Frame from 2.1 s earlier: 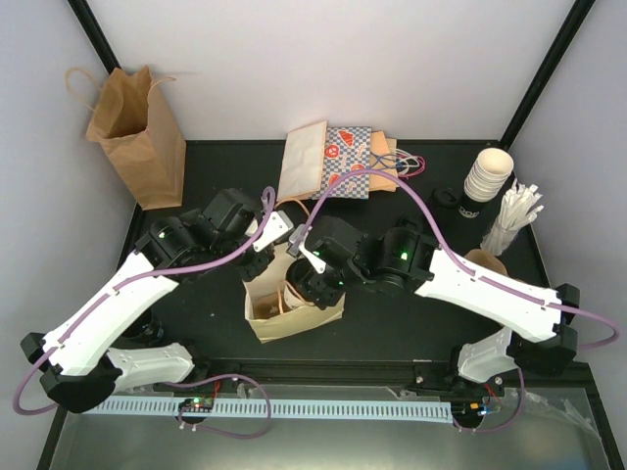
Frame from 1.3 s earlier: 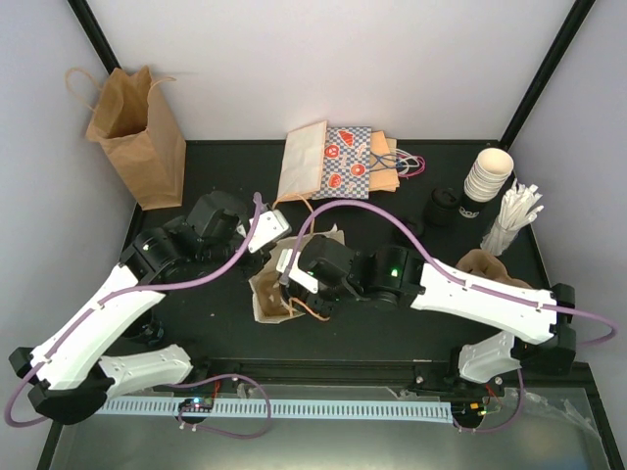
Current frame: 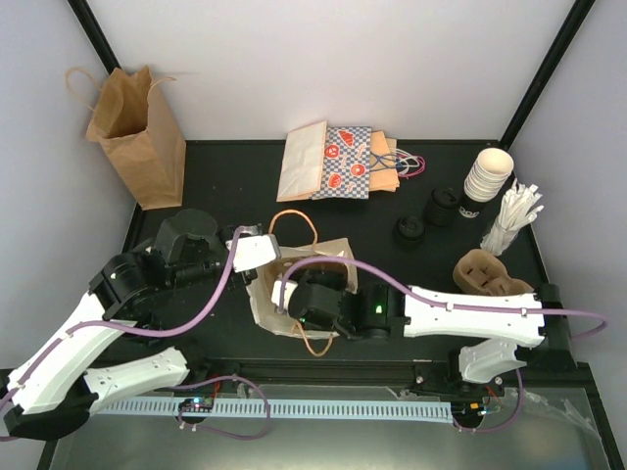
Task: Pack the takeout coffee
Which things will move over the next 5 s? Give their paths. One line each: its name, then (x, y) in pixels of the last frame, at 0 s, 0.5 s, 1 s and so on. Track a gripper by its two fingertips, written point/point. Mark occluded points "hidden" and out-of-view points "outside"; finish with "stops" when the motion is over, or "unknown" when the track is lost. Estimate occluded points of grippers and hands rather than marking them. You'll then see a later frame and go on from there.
cream paper bag: (304, 289) (316, 294) (323, 298) (323, 299) (324, 299) (325, 298) (328, 298) (326, 293) (325, 290) (321, 289) (317, 291)
robot's left gripper: (272, 249)/(272, 249) (266, 274)/(266, 274) (265, 252)/(277, 284) (228, 210)/(263, 226) (259, 208)/(280, 209) (297, 213)/(312, 214) (312, 218)/(326, 219) (316, 228)/(328, 228) (318, 231)/(329, 231) (321, 238)/(331, 238) (323, 244)/(332, 243)
robot's right gripper: (301, 306)/(308, 274) (307, 317)/(309, 288) (314, 320)/(315, 291) (318, 320)/(320, 292) (322, 318)/(324, 290) (327, 316)/(328, 289) (337, 310)/(338, 284) (333, 302)/(336, 277) (331, 296)/(335, 271) (326, 291)/(331, 266) (324, 294)/(329, 269)

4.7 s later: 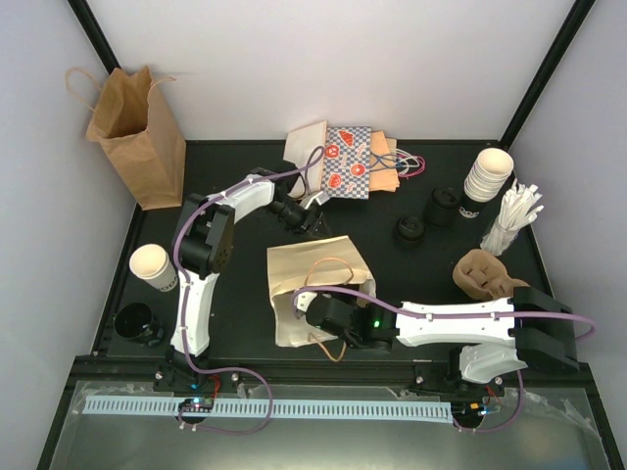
robot's left gripper: (322, 240)/(332, 239) (323, 248)/(333, 248) (323, 250)/(333, 250) (324, 251)/(333, 251) (324, 250)/(334, 250) (323, 254)/(332, 254) (322, 254)/(332, 254) (320, 250)/(329, 250) stops
robot's right gripper: (325, 292)/(329, 267) (323, 295)/(330, 270) (323, 295)/(332, 271) (325, 299)/(338, 273) (330, 303)/(341, 278) (329, 303)/(338, 278) (329, 302)/(338, 277) (329, 299)/(339, 275) (329, 298)/(338, 274) (329, 295)/(338, 271) (329, 290)/(340, 266)

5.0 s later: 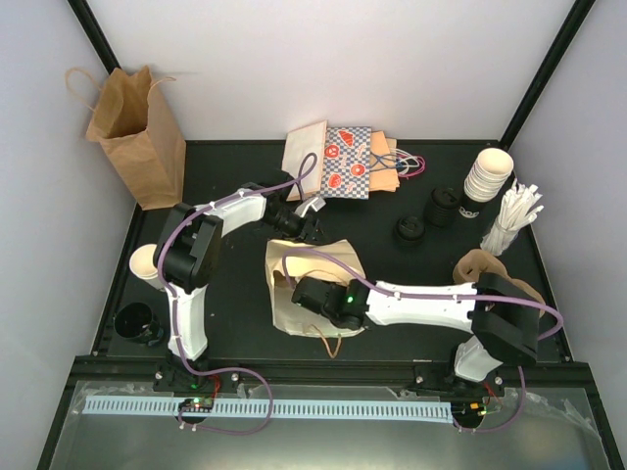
brown pulp cup carrier: (308, 274) (308, 272) (309, 271) (308, 271) (308, 272) (309, 281) (312, 293) (313, 290) (311, 277) (308, 288) (306, 295)
robot's left gripper: (321, 247)/(330, 247) (321, 246)/(330, 246) (321, 245)/(330, 245) (321, 245)/(330, 246) (320, 245)/(330, 245) (318, 252)/(331, 251) (309, 258)/(328, 256) (269, 217)/(295, 221) (255, 221)/(276, 238) (255, 230)/(270, 251) (264, 244)/(272, 259)
robot's right gripper: (329, 290)/(339, 266) (329, 289)/(339, 265) (330, 287)/(341, 263) (330, 287)/(341, 263) (329, 287)/(339, 262) (332, 300)/(345, 263) (333, 316)/(345, 276) (323, 310)/(336, 270) (314, 297)/(330, 257) (310, 309)/(323, 268) (310, 321)/(321, 282)

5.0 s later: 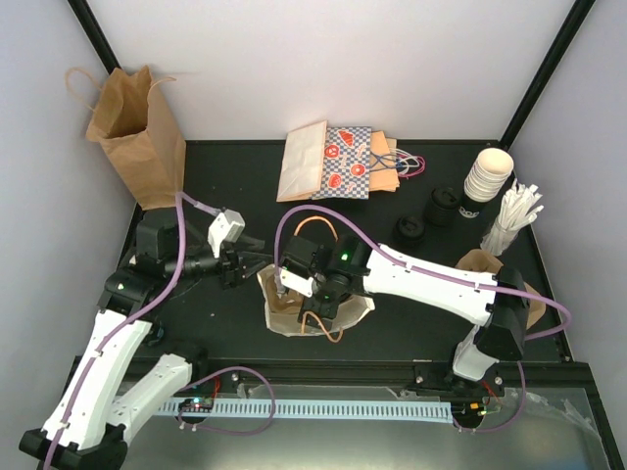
cream paper bag: (315, 297) (315, 294) (309, 279) (305, 275) (304, 276) (299, 273) (279, 245) (255, 224) (231, 202) (225, 199) (222, 198)
coffee cup with black lid: hidden hidden hidden (321, 270) (322, 268) (322, 268) hidden hidden (238, 197) hidden hidden
brown pulp cup carrier: (306, 296) (306, 293) (304, 287) (303, 283) (303, 281) (304, 282) hidden hidden hidden hidden hidden
robot's left gripper: (264, 245)/(272, 259) (277, 258)/(282, 269) (276, 249)/(276, 250) (277, 239)/(277, 239) (275, 242)/(275, 242) (271, 241)/(271, 241) (240, 215)/(241, 215) (207, 190)/(207, 190) (187, 190)/(212, 189) (170, 196)/(209, 195) (240, 270)/(267, 276)
robot's right gripper: (310, 321)/(321, 282) (311, 316)/(322, 276) (309, 307)/(321, 267) (310, 278)/(328, 237) (321, 218)/(359, 188) (327, 189)/(372, 172) (383, 183)/(433, 178) (386, 213)/(432, 206) (380, 228)/(423, 220) (369, 238)/(409, 229) (369, 243)/(409, 234)

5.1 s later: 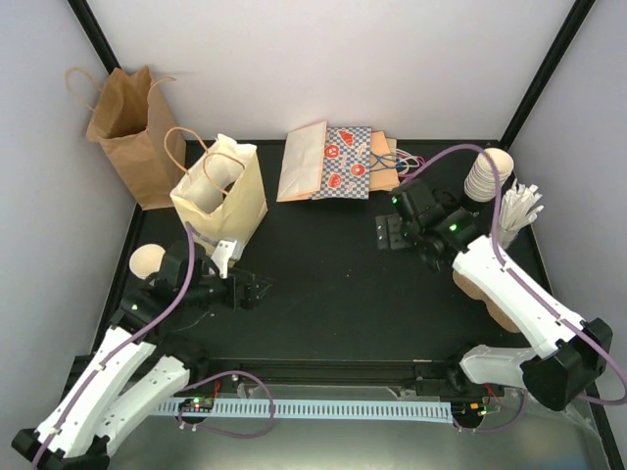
open black paper cup: (491, 170) (491, 170) (491, 170) (491, 170) hidden hidden hidden hidden hidden (489, 158) (500, 140)
robot's left gripper: (248, 275)/(275, 283) (247, 258)/(277, 262) (246, 247)/(276, 264) (252, 251)/(280, 269) stops
robot's right gripper: (381, 228)/(422, 223) (433, 169)/(475, 179) (468, 151)/(490, 157) (466, 160)/(481, 164) (474, 157)/(485, 159) (475, 155)/(483, 157) (477, 158)/(480, 158) (477, 157)/(478, 157) (478, 158)/(478, 158) (485, 145)/(486, 145) (502, 117)/(504, 117)

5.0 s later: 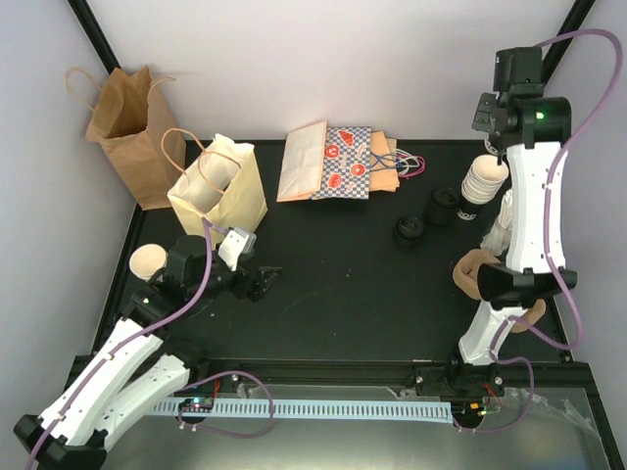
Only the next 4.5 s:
open black paper cup: (501, 139) (414, 164) (385, 219) hidden hidden (358, 284) stops
robot's right gripper: (502, 116)/(503, 116) (415, 153)/(416, 153) (371, 238)/(371, 238) (351, 262)/(352, 262) (347, 273)/(347, 273) (343, 278)/(347, 275) (340, 275)/(357, 263) (353, 253)/(390, 238) (394, 220)/(434, 219) (417, 195)/(455, 203)

